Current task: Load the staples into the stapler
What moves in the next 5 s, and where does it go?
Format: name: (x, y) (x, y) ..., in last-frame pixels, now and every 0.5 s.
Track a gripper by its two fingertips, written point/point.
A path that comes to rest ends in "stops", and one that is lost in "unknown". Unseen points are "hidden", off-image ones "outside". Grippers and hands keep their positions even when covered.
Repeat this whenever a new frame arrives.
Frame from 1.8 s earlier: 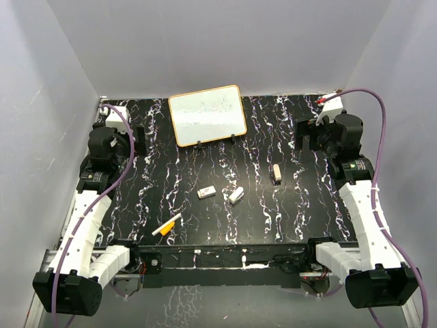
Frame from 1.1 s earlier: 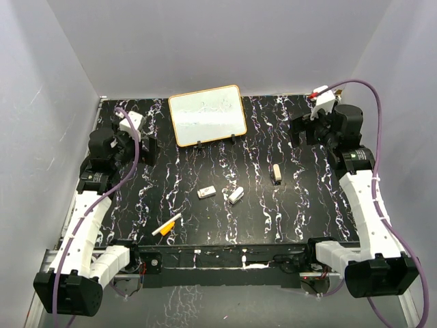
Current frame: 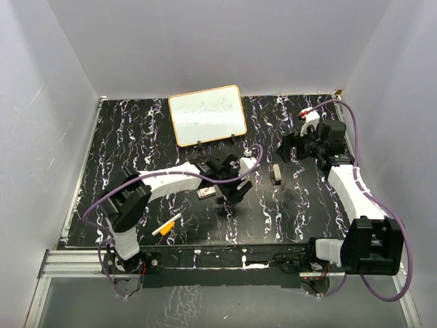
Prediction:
white stapler: hidden (235, 197) (235, 196) (233, 180) (231, 164) (232, 170) (234, 167) (233, 166) (226, 164) (219, 169) (219, 173)
robot's left gripper: (232, 185)/(241, 199) (238, 185)/(243, 193) (237, 187)/(243, 195) (239, 186)/(241, 190) (235, 160)/(235, 164) (235, 166)/(235, 170) (234, 166)/(234, 170) (220, 161)/(220, 165) (217, 161)/(217, 164) (213, 164)/(213, 167) (210, 168)/(210, 171)
robot's right gripper: (276, 150)/(295, 142) (277, 149)/(296, 141) (276, 150)/(296, 142) (272, 155)/(289, 144) (246, 180)/(249, 162) (234, 180)/(236, 165) (235, 175)/(236, 169) (242, 172)/(244, 166) (235, 172)/(238, 167) (228, 174)/(231, 171) (228, 179)/(232, 174)

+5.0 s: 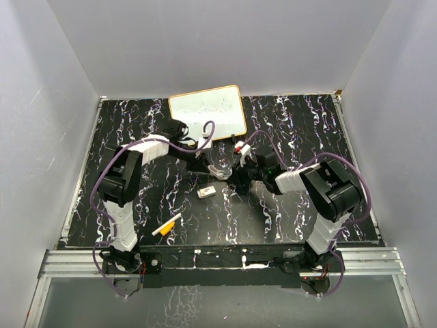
beige and black stapler: hidden hidden hidden (276, 174) (276, 174) (276, 176) (252, 168) (240, 165) (241, 163) (248, 173) (255, 182)
robot's left gripper: (210, 168)/(210, 172) (210, 170)/(210, 173) (211, 168)/(211, 171) (211, 164)/(210, 175) (209, 152)/(209, 172) (206, 146)/(209, 166) (231, 153)/(233, 171) (238, 166)/(238, 170) (232, 159)/(231, 164) (234, 162)/(234, 167) (251, 182)/(252, 186)
robot's right gripper: (228, 180)/(232, 174) (226, 185)/(234, 175) (228, 188)/(236, 176) (238, 167)/(250, 154) (269, 169)/(286, 160) (274, 169)/(277, 167) (241, 164)/(242, 159) (236, 166)/(236, 161) (249, 171)/(250, 165) (254, 175)/(260, 158) (292, 148)/(311, 141)

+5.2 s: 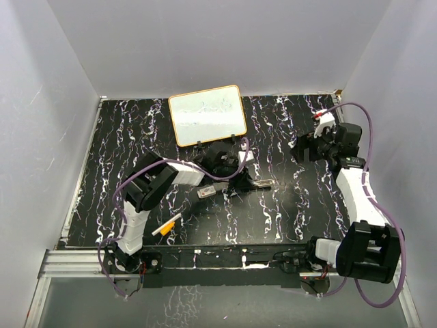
robot's left gripper: (251, 182)/(253, 187) (248, 181)/(251, 196) (225, 174)/(230, 193) (192, 182)/(199, 199) (200, 185)/(204, 199) (202, 189)/(203, 197) (197, 192)/(199, 205) (191, 188)/(193, 203) (183, 185)/(186, 199) (186, 186)/(189, 199) (197, 183)/(201, 186)
robot's right gripper: (290, 150)/(309, 144) (287, 156)/(304, 149) (276, 156)/(290, 148) (271, 157)/(283, 147) (251, 171)/(258, 156) (228, 183)/(231, 170) (215, 194)/(220, 185) (209, 201)/(212, 185) (208, 204)/(211, 186) (204, 198)/(205, 189) (215, 201)/(217, 195)

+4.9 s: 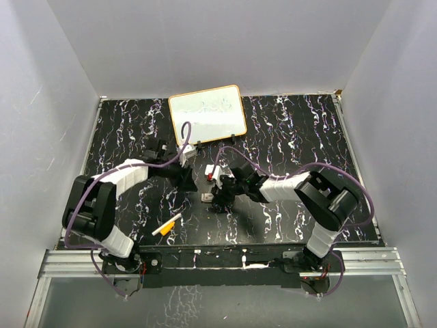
robot's left gripper: (193, 183)/(198, 189) (203, 193)/(207, 193) (205, 196)/(207, 197) (203, 198)/(208, 198) (203, 198)/(206, 198) (205, 197)/(207, 197) (205, 196)/(206, 196) (205, 196)/(205, 196) (202, 194)/(203, 194) (199, 192)/(200, 192) (193, 192)/(194, 192)

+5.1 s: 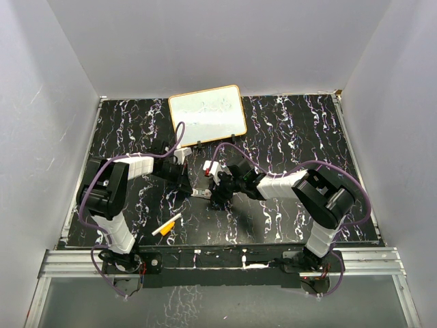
robot's left gripper: (192, 192)/(193, 192) (190, 192)/(191, 192) (188, 186)/(193, 187) (193, 181)/(196, 183) (194, 186)/(197, 188) (194, 188)/(198, 190) stops
robot's right gripper: (211, 198)/(213, 191) (211, 199)/(213, 191) (211, 203)/(214, 191) (220, 191)/(223, 178) (222, 188)/(225, 176) (223, 188)/(226, 175) (223, 187)/(227, 174) (224, 187)/(227, 174) (224, 187)/(227, 174) (225, 191)/(228, 179) (224, 192)/(227, 179)

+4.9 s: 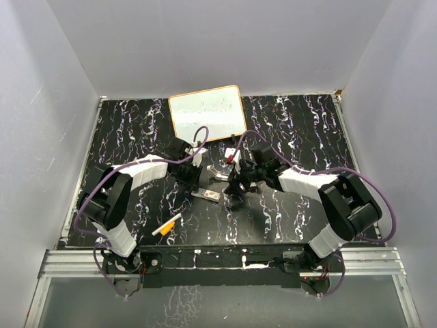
robot's left gripper: (196, 190)/(198, 191) (195, 186)/(197, 187) (197, 185)/(199, 187) (196, 193)/(198, 195) (193, 198)/(196, 201) (193, 200)/(197, 204) stops

